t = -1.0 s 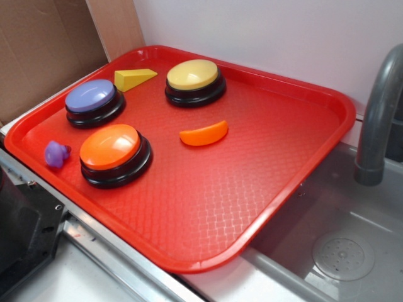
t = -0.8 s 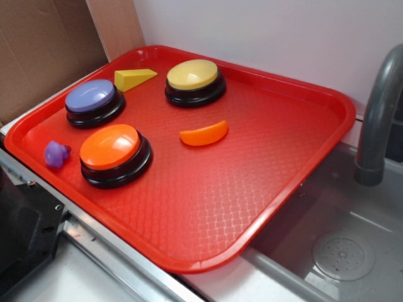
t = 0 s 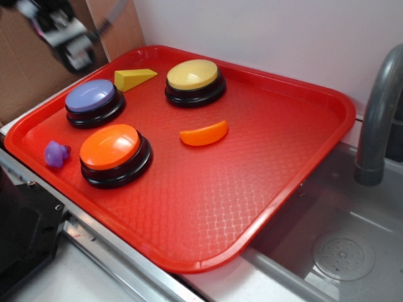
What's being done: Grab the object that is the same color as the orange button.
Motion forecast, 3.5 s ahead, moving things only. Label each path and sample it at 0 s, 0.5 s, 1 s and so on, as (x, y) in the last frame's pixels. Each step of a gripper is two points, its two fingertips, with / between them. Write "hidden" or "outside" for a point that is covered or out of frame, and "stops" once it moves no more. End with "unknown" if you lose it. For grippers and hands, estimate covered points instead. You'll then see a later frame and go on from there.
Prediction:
orange toy fruit slice: (204, 134) (204, 134) (204, 134) (204, 134) (197, 133) (188, 133) (164, 108) (128, 59)
robot's right gripper: (60, 39)/(85, 59) (143, 94)/(165, 117) (181, 125)/(201, 148) (204, 126)/(223, 148) (211, 128)/(224, 144) (209, 132)/(220, 145) (183, 103)/(195, 115) (131, 48)/(147, 54)

